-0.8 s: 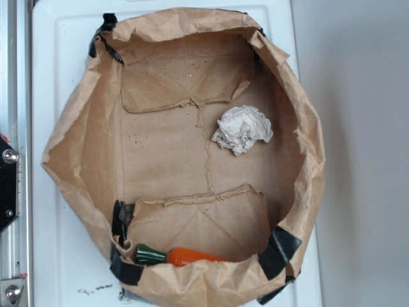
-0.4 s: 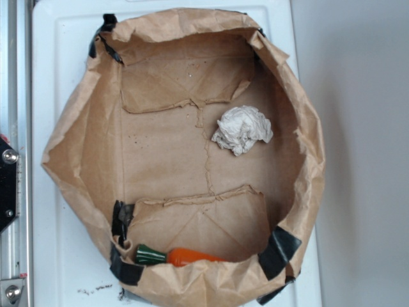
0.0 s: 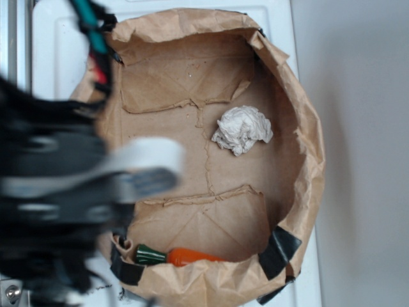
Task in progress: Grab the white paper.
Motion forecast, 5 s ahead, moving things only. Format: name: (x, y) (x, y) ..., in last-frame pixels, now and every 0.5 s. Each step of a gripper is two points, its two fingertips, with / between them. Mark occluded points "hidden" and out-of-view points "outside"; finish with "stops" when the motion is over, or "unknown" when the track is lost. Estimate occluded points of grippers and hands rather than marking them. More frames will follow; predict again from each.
crumpled white paper: (242, 130) (242, 130) (242, 130) (242, 130) (242, 130) (255, 127) (255, 123) hidden hidden hidden hidden
black robot gripper: (67, 285)/(67, 195) (164, 223)/(168, 134) (203, 205)/(201, 117) (222, 194)/(218, 109) (242, 181)/(235, 101) (238, 193)/(246, 126) (236, 191)/(243, 120) (236, 180)/(234, 106) (247, 161)/(244, 96) (250, 142)/(250, 110) (236, 148)/(236, 115)

